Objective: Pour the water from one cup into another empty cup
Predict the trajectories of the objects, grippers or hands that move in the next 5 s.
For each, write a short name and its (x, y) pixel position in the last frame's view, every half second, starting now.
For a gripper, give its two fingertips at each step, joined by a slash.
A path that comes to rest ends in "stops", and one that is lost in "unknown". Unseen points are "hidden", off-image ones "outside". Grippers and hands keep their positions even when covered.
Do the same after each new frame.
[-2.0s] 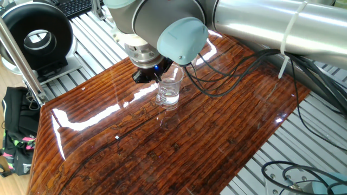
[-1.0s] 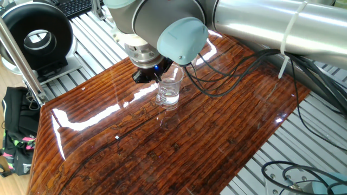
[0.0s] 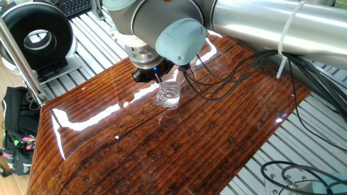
gripper: (159, 83)/(160, 82) (157, 84)/(163, 81) (152, 86)/(162, 81) (155, 84)/(164, 80) (158, 84)/(167, 78) (158, 83)/(165, 77) (150, 94)/(151, 90) (148, 105)/(147, 98) (156, 104)/(152, 95) (153, 104)/(147, 96) (150, 106)/(145, 98)

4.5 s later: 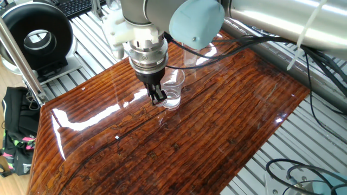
gripper: (156, 104)/(152, 95) (152, 105)/(146, 96) (151, 106)/(146, 99) (155, 109)/(149, 102) (154, 109)/(147, 101) (150, 110)/(144, 103) (151, 109)/(144, 102) (156, 110)/(149, 103) (158, 113)/(151, 106) stops

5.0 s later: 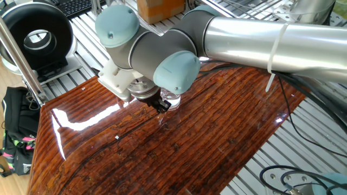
gripper: (161, 109)/(152, 103) (162, 107)/(152, 101) (161, 106)/(153, 100) (162, 103)/(153, 98) (162, 102)/(153, 97) (165, 100)/(156, 95) (165, 101)/(156, 96) (164, 101)/(157, 97) (159, 99)/(159, 98) stops

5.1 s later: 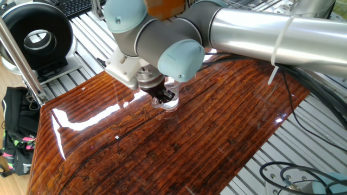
clear glass mug with handle: (168, 89) (169, 88) (170, 85) (170, 82) (171, 76) (172, 69) (174, 64) (174, 63) (175, 58) (177, 56) (178, 55)
gripper: (159, 101)/(159, 101) (161, 100)/(161, 99) (162, 96)/(161, 96) (161, 92)/(161, 92) (161, 85)/(160, 84) (163, 77)/(163, 77) (167, 72)/(166, 72) (166, 68)/(165, 67) (167, 65)/(166, 64) (168, 62)/(168, 62) (168, 61)/(168, 61)

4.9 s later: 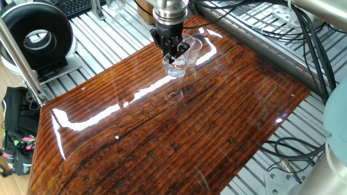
clear glass mug with handle: (178, 55) (177, 56) (177, 56) (174, 59) (173, 59) (173, 59) (173, 58) (173, 58) (171, 60) (171, 55) (171, 51)
gripper: (169, 62)/(168, 61) (167, 62)/(167, 61) (164, 63)/(164, 62) (164, 62)/(163, 62) (165, 62)/(165, 62) (165, 62)/(164, 62) (162, 63)/(162, 63) (161, 64)/(160, 63) (161, 63)/(160, 63) (161, 60)/(161, 59) (162, 53)/(162, 53)

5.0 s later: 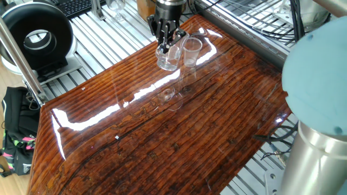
clear glass mug with handle: (171, 51) (171, 51) (171, 51) (172, 51) (174, 52) (177, 52) (180, 52) stops
gripper: (163, 51)/(162, 51) (165, 49)/(164, 49) (164, 49)/(164, 49) (165, 50)/(164, 50) (167, 51)/(167, 50) (171, 51)/(171, 51) (173, 51)/(173, 51) (171, 50)/(171, 50) (170, 48)/(169, 48) (172, 47)/(171, 47) (172, 43)/(172, 43)

